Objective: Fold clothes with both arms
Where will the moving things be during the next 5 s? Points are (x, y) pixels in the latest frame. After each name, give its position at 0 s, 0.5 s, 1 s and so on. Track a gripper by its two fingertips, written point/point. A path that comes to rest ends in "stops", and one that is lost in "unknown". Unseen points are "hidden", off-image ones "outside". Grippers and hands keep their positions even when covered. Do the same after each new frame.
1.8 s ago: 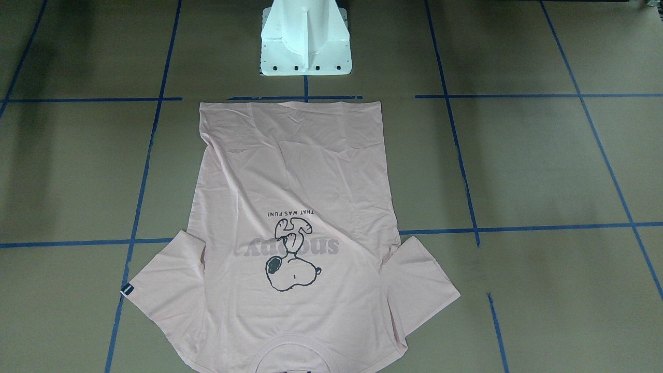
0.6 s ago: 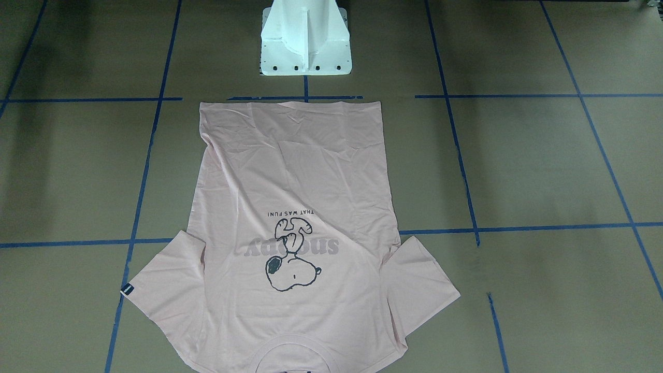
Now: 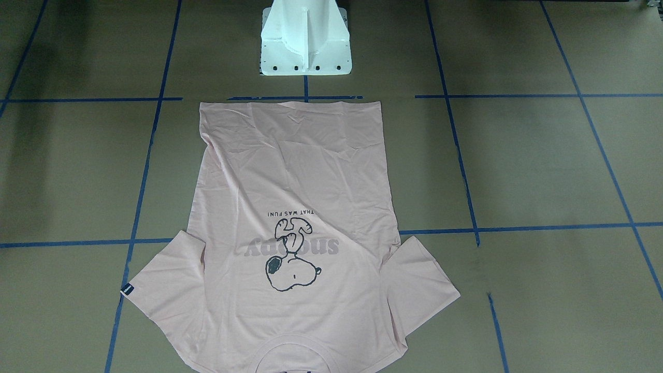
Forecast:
robot's right gripper: outside outside (54, 265)/(11, 268) (121, 291)/(85, 284) (136, 290)/(103, 282) (138, 290)/(109, 284) (136, 295)/(114, 290) (131, 295)/(118, 292) (130, 295)/(129, 295) (176, 284)/(176, 284) (210, 296)/(210, 296)

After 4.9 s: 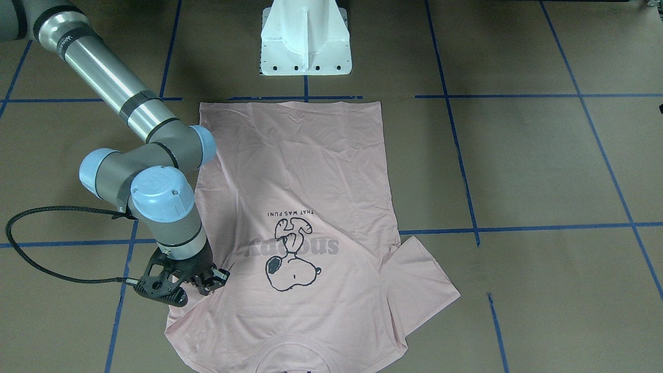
robot's left gripper: outside outside outside/(662, 113) outside/(657, 111) (659, 149)/(620, 134) (566, 207)/(528, 198) (520, 257)/(484, 257) (481, 287)/(451, 289) (468, 292)/(443, 295) stops
robot's right gripper: (207, 292)/(206, 291) (213, 306)/(212, 305) (207, 314)/(206, 314) (221, 318)/(200, 312) (223, 303)/(182, 293) (152, 273)/(113, 266) (94, 243)/(56, 239) (77, 215)/(40, 213) stops

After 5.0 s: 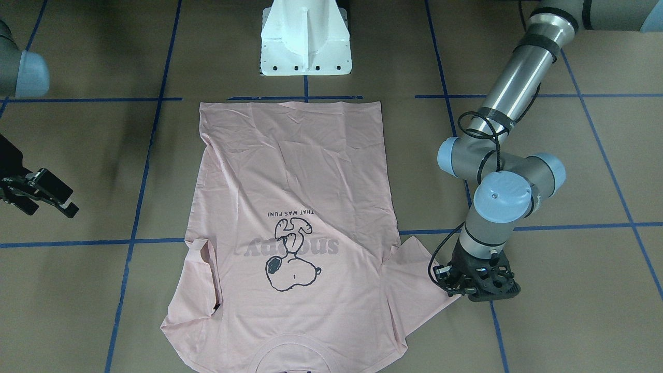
robot's left gripper: (463, 293)/(448, 295) (446, 297)/(446, 297) (414, 276)/(414, 276) (372, 274)/(371, 274) (371, 297)/(371, 297) (370, 300)/(370, 300) (350, 281)/(347, 282) (358, 252)/(335, 253) (397, 196)/(377, 194) (408, 190)/(387, 188) (408, 190)/(387, 188)
robot's right gripper: (74, 214)/(37, 212) (74, 214)/(37, 212) (75, 215)/(38, 213) (77, 215)/(39, 214) (81, 214)/(43, 214) (82, 214)/(44, 214) (81, 215)/(43, 214) (132, 210)/(98, 205) (226, 154)/(197, 145) (240, 119)/(218, 108) (222, 117)/(203, 105)

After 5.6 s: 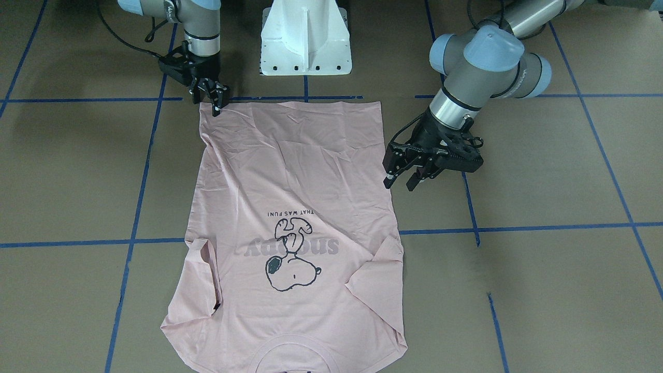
robot's left gripper: (407, 190)/(386, 187) (407, 190)/(385, 188) (406, 190)/(384, 187) (405, 189)/(384, 187) (400, 145)/(380, 147) (381, 112)/(362, 116) (383, 105)/(365, 110) (387, 103)/(370, 108) (384, 101)/(368, 106) (381, 103)/(369, 106) (374, 104)/(373, 104)
robot's right gripper: (216, 115)/(198, 104) (215, 115)/(199, 105) (208, 111)/(206, 109) (209, 109)/(207, 107) (209, 104)/(209, 103) stops

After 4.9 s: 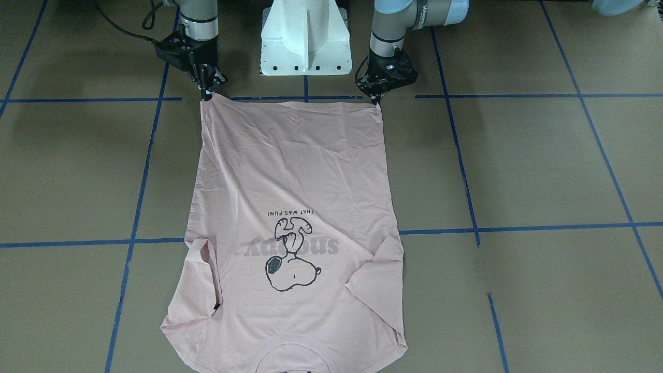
pink Snoopy T-shirt: (291, 246) (292, 227) (292, 209) (293, 219) (294, 237) (295, 251) stops
robot's left gripper: (377, 104)/(372, 105) (371, 89)/(371, 89) (367, 49)/(367, 49) (372, 77)/(372, 77) (391, 169)/(390, 169) (408, 239)/(407, 239) (404, 267)/(404, 267) (405, 279)/(405, 279) (411, 279)/(409, 279) (412, 275)/(405, 276) (414, 272)/(404, 274)
robot's right gripper: (208, 100)/(207, 100) (209, 97)/(208, 96) (200, 76)/(200, 76) (202, 104)/(202, 104) (187, 191)/(186, 191) (173, 269)/(172, 269) (175, 284)/(175, 284) (176, 290)/(175, 290) (190, 300)/(170, 290) (179, 251)/(156, 241) (195, 199)/(174, 188)

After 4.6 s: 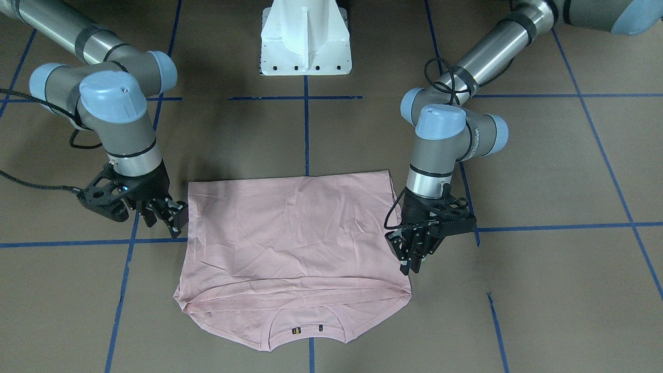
pink Snoopy T-shirt: (295, 257) (292, 254) (290, 251) (289, 251) (289, 250) (288, 250) (256, 189) (242, 163) (241, 158) stops
robot's left gripper: (413, 274)/(404, 275) (414, 272)/(404, 273) (413, 271)/(404, 273) (414, 271)/(404, 273) (416, 271)/(406, 273) (417, 271)/(407, 273) (397, 247)/(387, 248) (380, 197)/(372, 197) (371, 143)/(354, 144) (361, 122)/(341, 127) (360, 126)/(342, 132)
robot's right gripper: (178, 238)/(155, 228) (199, 196)/(178, 185) (206, 191)/(185, 179) (205, 191)/(185, 180) (196, 188)/(194, 186) (189, 171)/(189, 171) (187, 91)/(187, 90) (201, 45)/(192, 41) (212, 73)/(187, 60) (190, 115)/(167, 100) (183, 122)/(160, 107)

